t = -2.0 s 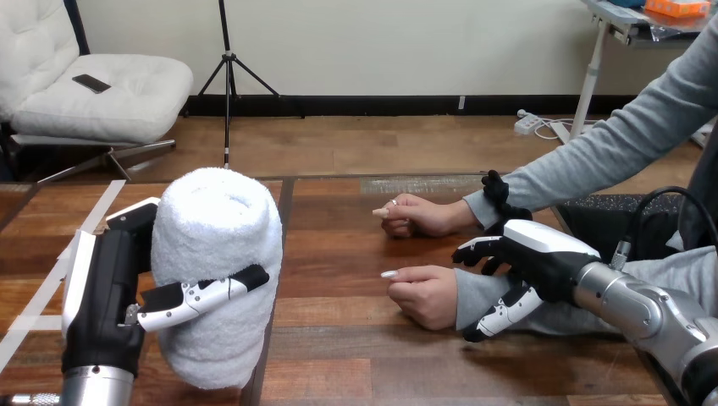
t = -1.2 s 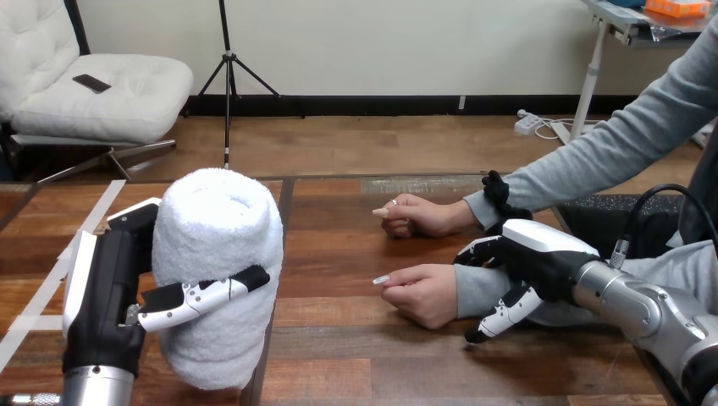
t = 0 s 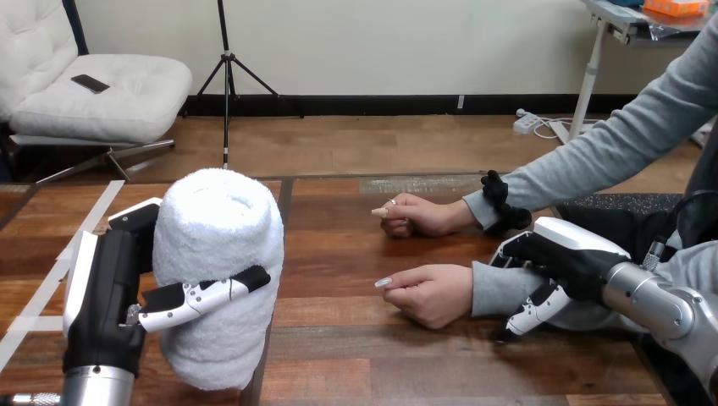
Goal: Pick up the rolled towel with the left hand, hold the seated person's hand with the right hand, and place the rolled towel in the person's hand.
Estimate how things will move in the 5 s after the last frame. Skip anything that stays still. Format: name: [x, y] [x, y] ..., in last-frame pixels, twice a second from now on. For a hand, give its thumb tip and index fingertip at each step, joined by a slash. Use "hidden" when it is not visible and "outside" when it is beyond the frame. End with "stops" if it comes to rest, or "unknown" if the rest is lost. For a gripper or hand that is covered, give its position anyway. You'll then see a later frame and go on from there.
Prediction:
right robot hand: [498, 338]/[490, 262] [502, 338]/[497, 265] [503, 337]/[502, 266] [502, 333]/[504, 265] [500, 329]/[506, 265] [496, 323]/[506, 262] [490, 311]/[505, 255] [485, 300]/[503, 250] [481, 295]/[502, 248] stops
person's left hand (nearer): [377, 284]/[385, 297] [378, 286]/[385, 299] [379, 285]/[387, 298] [382, 279]/[390, 294] [385, 274]/[393, 289] [386, 266]/[392, 282] [388, 249]/[393, 267] [391, 234]/[394, 252] [391, 229]/[394, 247] [390, 227]/[392, 245] [386, 226]/[389, 244]

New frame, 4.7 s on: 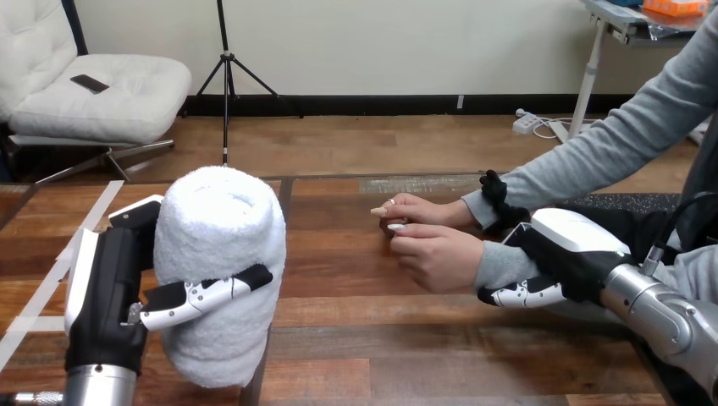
white rolled towel: [220, 275] [224, 269] [228, 261] [238, 244] [249, 229] [261, 219] [270, 217] [276, 221] [282, 221] [291, 213] [300, 199]
left robot hand: [271, 273]/[218, 210] [275, 266]/[222, 204] [279, 258]/[227, 197] [288, 243]/[237, 181] [297, 229]/[249, 169] [306, 219]/[261, 161] [313, 214]/[271, 161] [317, 212]/[277, 164] [322, 210]/[284, 164] [330, 202]/[292, 157] [340, 188]/[301, 142]
right robot hand: [479, 295]/[500, 247] [476, 294]/[497, 244] [473, 292]/[494, 241] [470, 290]/[491, 239] [468, 290]/[488, 238] [466, 292]/[486, 239] [464, 292]/[484, 239] [462, 294]/[481, 239] [460, 293]/[479, 238] stops
person's left hand (nearer): [389, 227]/[392, 244] [384, 226]/[387, 244] [379, 225]/[379, 245] [374, 225]/[359, 247] [370, 224]/[349, 253] [367, 223]/[344, 258] [364, 223]/[339, 259] [362, 220]/[334, 258] [361, 216]/[330, 256] [360, 214]/[328, 255] [361, 206]/[328, 253]

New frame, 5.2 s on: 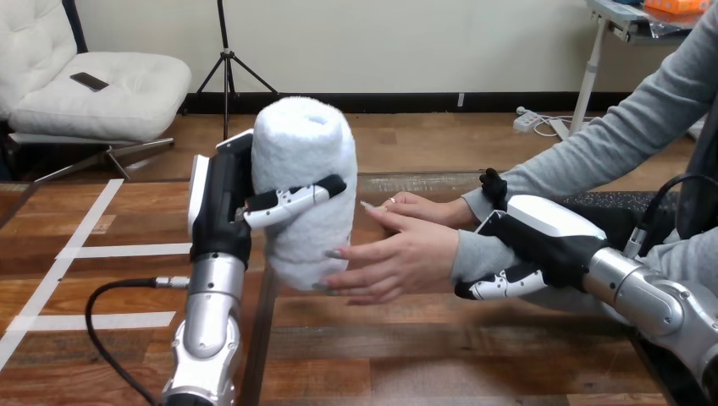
white rolled towel: [304, 193] [317, 184] [330, 182] [333, 182] [335, 183] [337, 186] [339, 188] [341, 189] [343, 189] stops
left robot hand: [344, 183]/[305, 137] [357, 174]/[316, 128] [369, 173]/[326, 128] [373, 172]/[329, 129] [375, 172]/[331, 129] [376, 174]/[333, 130] [379, 175]/[335, 131] [381, 176]/[337, 133] [381, 176]/[337, 132] [379, 173]/[334, 128] [374, 168]/[331, 125]
right robot hand: [455, 290]/[475, 234] [448, 282]/[468, 227] [440, 277]/[462, 221] stops
person's left hand (nearer): [361, 203]/[328, 252] [368, 191]/[324, 236] [374, 188]/[324, 231] [375, 190]/[326, 232] [376, 192]/[323, 235] [377, 193]/[318, 236] [378, 194]/[320, 236] [380, 195]/[322, 237] [381, 195]/[324, 237] stops

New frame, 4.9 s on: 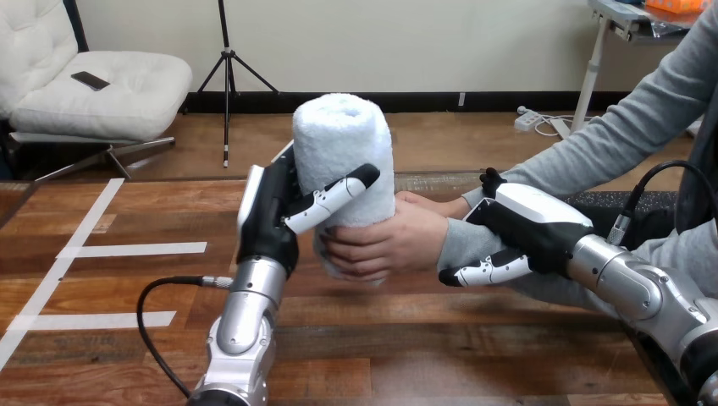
white rolled towel: [347, 188] [352, 187] [357, 185] [359, 181] [363, 176] [368, 177] [373, 177] [376, 185] [379, 194] [380, 210] [381, 228]
left robot hand: [377, 170]/[332, 126] [360, 156]/[325, 121] [343, 141]/[317, 116] [330, 136]/[305, 111] [321, 137]/[307, 100] [305, 142]/[294, 97] [288, 148]/[280, 94] [265, 168]/[263, 101] [242, 195]/[248, 117] [231, 238]/[242, 159] [225, 276]/[237, 197]
right robot hand: [440, 277]/[461, 222] [438, 274]/[459, 220] [435, 270]/[457, 219] [434, 261]/[444, 210] [436, 253]/[442, 202] [448, 221]/[452, 174] [459, 189]/[462, 146] [476, 178]/[464, 131] [493, 171]/[464, 121] [503, 170]/[459, 127] [529, 218]/[454, 149]
person's left hand (nearer): [381, 194]/[325, 232] [385, 192]/[329, 229] [388, 191]/[332, 227] [390, 188]/[334, 224] [394, 187]/[337, 221] [398, 189]/[342, 222] [403, 191]/[348, 223] [406, 197]/[352, 230] [409, 206]/[355, 240] [410, 220]/[357, 252] [411, 236]/[360, 269]

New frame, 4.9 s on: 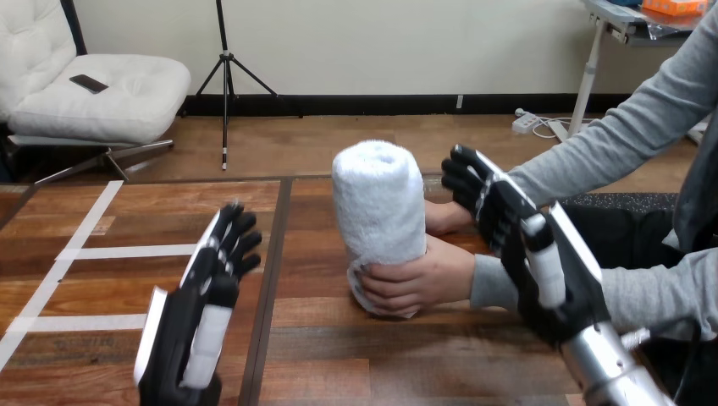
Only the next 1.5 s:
left robot hand: [224, 277]/[234, 202] [230, 273]/[245, 178] [236, 270]/[255, 154] [241, 266]/[265, 130]
right robot hand: [525, 215]/[455, 148] [545, 231]/[450, 153] [565, 247]/[444, 158] [586, 262]/[439, 163]

